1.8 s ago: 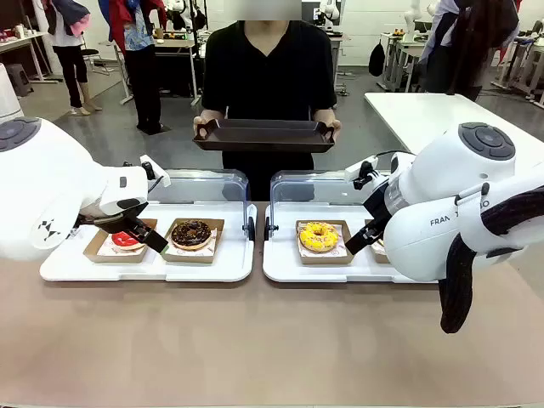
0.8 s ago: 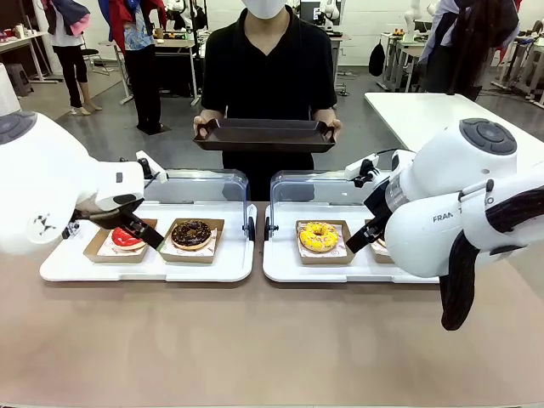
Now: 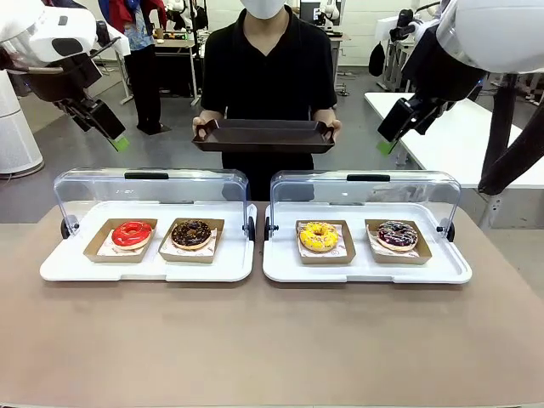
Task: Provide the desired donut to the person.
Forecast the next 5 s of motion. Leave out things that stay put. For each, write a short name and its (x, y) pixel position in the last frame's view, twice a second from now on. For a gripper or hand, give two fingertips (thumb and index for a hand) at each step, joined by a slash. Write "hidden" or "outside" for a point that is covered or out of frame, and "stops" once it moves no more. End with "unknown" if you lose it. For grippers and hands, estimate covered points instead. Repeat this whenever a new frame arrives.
left gripper: (123, 148)/(117, 150) (89, 138)/(94, 139) (54, 129)/(70, 128) outside outside outside outside outside outside outside outside
right gripper: (382, 151)/(388, 154) (417, 138)/(414, 140) (452, 125)/(439, 127) outside outside outside outside outside outside outside outside
hand on the right: (328, 125)/(330, 139) (327, 126)/(329, 140) (326, 126)/(328, 140) (326, 126)/(327, 140) (326, 126)/(327, 140) (327, 126)/(328, 140) (328, 124)/(330, 141) (331, 119)/(336, 137) (357, 88)/(366, 100) (399, 127)/(409, 138) (409, 143)/(419, 160)

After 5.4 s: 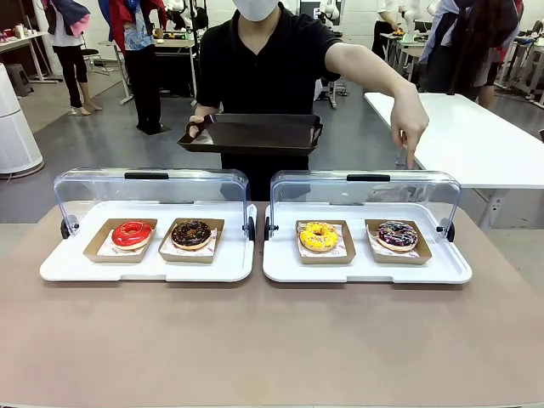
right gripper: outside outside outside outside outside (509, 180)/(492, 156) (482, 229)/(462, 207) (466, 259)/(445, 236) (455, 265)/(433, 241) (434, 274)/(413, 247) (421, 270)/(403, 244)
hand on the right: (399, 145)/(410, 168) (392, 140)/(405, 165) (389, 136)/(402, 164) (392, 136)/(405, 161) (398, 136)/(409, 160) (400, 136)/(411, 160) (399, 135)/(409, 160) stops

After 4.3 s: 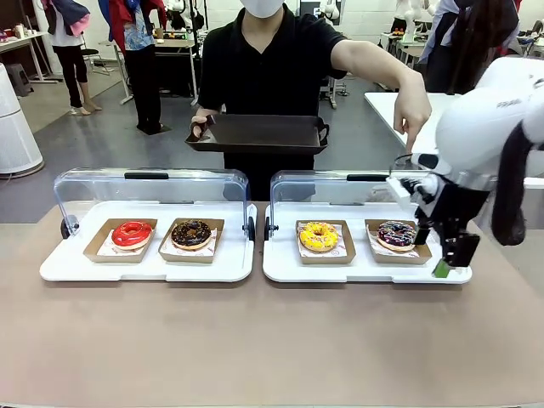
dark serving tray with handles: (258, 134) (258, 134) (259, 134) (260, 135) (261, 135) (261, 135) (260, 135) (260, 136) (259, 137) (264, 139) (270, 139)
right gripper: (439, 275)/(416, 249) (426, 272)/(407, 245) (414, 268)/(397, 241) (408, 269)/(393, 241) (399, 267)/(384, 241) (394, 269)/(380, 244) (390, 269)/(378, 245) (386, 267)/(377, 248) (381, 262)/(379, 253) (381, 259)/(380, 253) (382, 258)/(382, 252)
hand on the left: (205, 120)/(197, 136) (206, 120)/(198, 136) (207, 120)/(199, 135) (208, 120)/(200, 135) (209, 119)/(200, 135) (210, 119)/(201, 134) (209, 119)/(201, 134) (209, 119)/(200, 135) (209, 120)/(200, 135) (212, 121)/(203, 136) (216, 122)/(208, 139)
hand on the right: (400, 133)/(408, 156) (399, 133)/(408, 156) (399, 133)/(408, 157) (399, 134)/(408, 158) (397, 133)/(407, 158) (396, 133)/(406, 158) (396, 134)/(405, 159) (388, 127)/(397, 148) (368, 108)/(379, 121) (337, 130)/(337, 150) (335, 127)/(338, 147)

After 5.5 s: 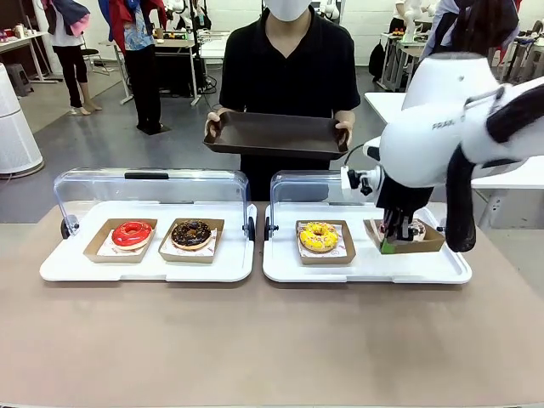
white-drizzled dark donut in cardboard box: (404, 235) (402, 206) (399, 177) (398, 154) (399, 154) (399, 154) (378, 142) (344, 124) (320, 111) (314, 109) (312, 111)
dark serving tray with handles: (276, 136) (270, 137) (264, 138) (259, 142) (257, 154) (257, 155) (257, 154) stops
right gripper: (388, 253)/(387, 247) (383, 226)/(382, 219) (379, 199)/(378, 191) (375, 177)/(375, 169) (376, 177)/(376, 169) (376, 177)/(376, 169) (355, 164)/(355, 157) (321, 143)/(321, 137) (297, 127)/(297, 122) (290, 122)/(291, 116) (288, 123)/(289, 118)
hand on the left: (218, 119)/(212, 135) (208, 119)/(202, 137) (198, 120)/(193, 138) (188, 122)/(184, 142) (179, 134)/(176, 156) stops
hand on the right: (337, 125)/(343, 143) (334, 126)/(341, 144) (332, 127)/(339, 145) (330, 129)/(337, 148) (333, 137)/(341, 158) (336, 137)/(343, 159) (338, 135)/(343, 158) (340, 134)/(343, 157) stops

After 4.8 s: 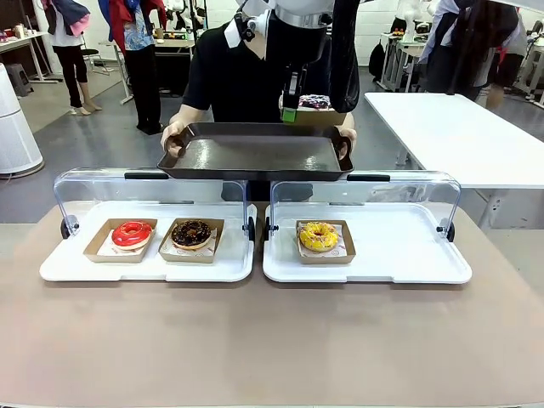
white-drizzled dark donut in cardboard box: (313, 110) (312, 113) (312, 132) (313, 137) (312, 147) (312, 149) (309, 150) (307, 151) (305, 144) (308, 134) (311, 129)
dark serving tray with handles: (258, 151) (258, 150) (259, 150) (259, 150) (258, 152) (259, 152) (256, 154) (254, 156) (254, 149) (263, 139) (269, 134)
right gripper: (288, 122)/(289, 116) (288, 125)/(289, 120) (288, 139)/(289, 134) (290, 145)/(290, 140) (288, 148)/(289, 140) (288, 149)/(287, 136) (290, 150)/(289, 134) (360, 133)/(352, 115) (467, 171)/(452, 144) (470, 176)/(455, 149) (472, 178)/(457, 152)
hand on the left: (177, 131)/(174, 154) (178, 131)/(175, 153) (179, 131)/(177, 153) (179, 131)/(177, 154) (180, 132)/(177, 155) (180, 131)/(178, 154) (176, 133)/(173, 156) (172, 135)/(172, 158) (171, 130)/(172, 152) (189, 123)/(187, 143) (202, 119)/(199, 137)
hand on the right: (341, 133)/(343, 156) (342, 132)/(343, 155) (343, 132)/(344, 155) (343, 132)/(344, 154) (342, 133)/(344, 155) (342, 134)/(345, 156) (339, 136)/(343, 157) (337, 137)/(341, 159) (334, 131)/(338, 151) (332, 122)/(338, 140) (332, 116)/(338, 134)

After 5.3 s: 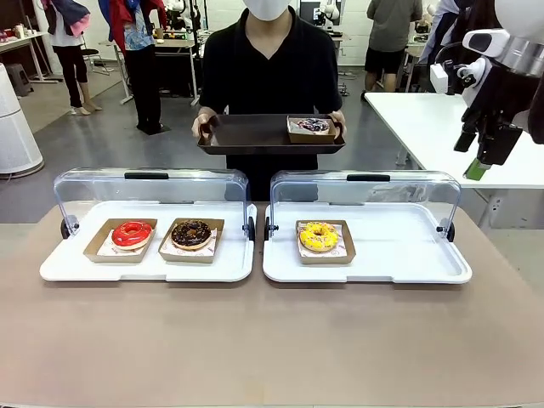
right gripper: (472, 178)/(457, 152) (483, 163)/(469, 139) (506, 133)/(493, 114) outside outside outside outside outside outside outside outside
hand on the left: (205, 120)/(202, 138) (207, 120)/(206, 138) (208, 120)/(207, 138) (209, 119)/(208, 137) (210, 117)/(208, 135) (209, 116)/(207, 135) (197, 115)/(191, 129) (136, 112)/(116, 112) (101, 125)/(87, 144) (96, 136)/(90, 164) (88, 139)/(84, 166)

